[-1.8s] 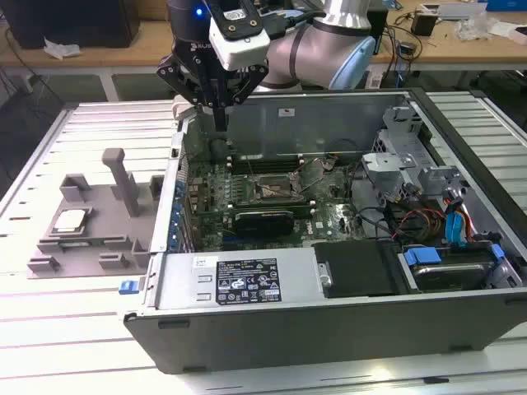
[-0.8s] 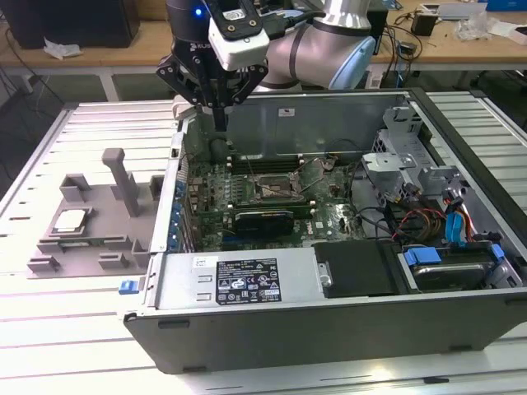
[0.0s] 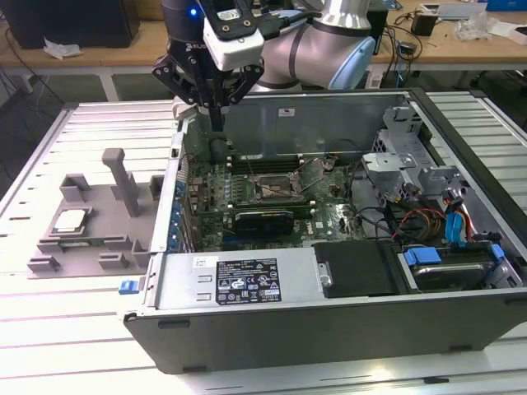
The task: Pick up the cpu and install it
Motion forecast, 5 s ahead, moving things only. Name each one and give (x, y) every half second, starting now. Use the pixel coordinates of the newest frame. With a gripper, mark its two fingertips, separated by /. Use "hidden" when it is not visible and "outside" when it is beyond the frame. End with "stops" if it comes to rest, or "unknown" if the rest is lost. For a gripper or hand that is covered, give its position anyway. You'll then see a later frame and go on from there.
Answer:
gripper: (220, 128)/(219, 128) (216, 128)/(216, 128) (209, 128)/(208, 128) (203, 128)/(202, 128) (197, 128)/(197, 128) (192, 128)/(191, 128) (187, 128)/(187, 128) (182, 128)/(181, 128) (174, 128)/(174, 128) (164, 128)/(164, 128) (156, 128)/(155, 128)

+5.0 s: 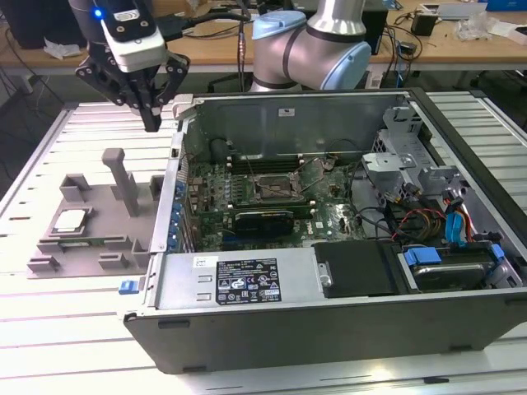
gripper: (156, 128)/(155, 128) (147, 128)/(146, 128) (138, 127)/(137, 127) (128, 127)/(128, 127) (120, 129)/(119, 129) (114, 130)/(114, 130) (107, 131)/(107, 131) (101, 132)/(100, 132) (91, 134)/(91, 134) (84, 137)/(83, 137) (79, 141)/(78, 141)

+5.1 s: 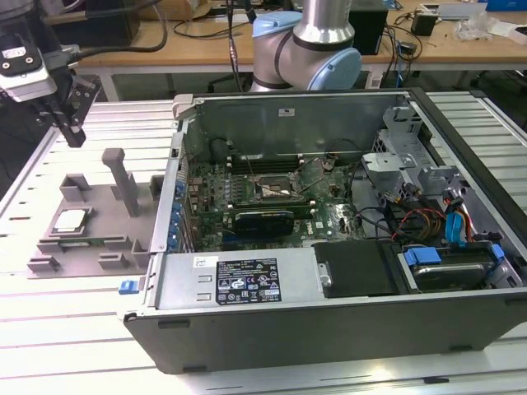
gripper: (77, 143)/(77, 143) (72, 148)/(72, 148) (68, 154)/(67, 154) (66, 161)/(65, 161) (66, 164)/(66, 164) (66, 164)/(66, 164) (66, 164)/(66, 164) (66, 166)/(66, 166) (66, 170)/(66, 170) (66, 172)/(66, 172) (66, 175)/(65, 175)

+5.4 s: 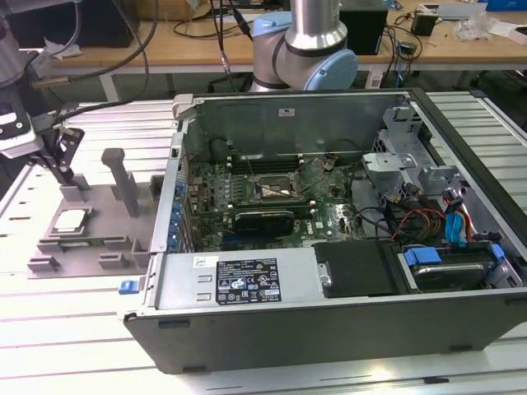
gripper: (66, 179)/(65, 179) (65, 185)/(64, 185) (63, 189)/(63, 189) (61, 194)/(61, 194) (60, 196)/(60, 196) (61, 197)/(60, 197) (62, 202)/(62, 202) (63, 206)/(63, 206) (64, 210)/(63, 210) stops

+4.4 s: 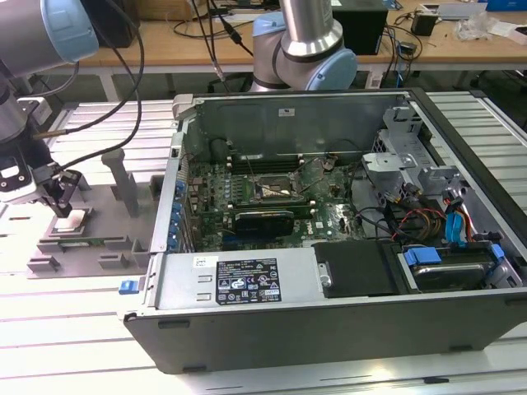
gripper: (64, 212)/(64, 212) (64, 212)/(64, 212) (69, 212)/(59, 212) (76, 212)/(52, 211) (79, 211)/(47, 211) (81, 214)/(49, 214) (83, 216)/(51, 216) (84, 217)/(53, 217) stops

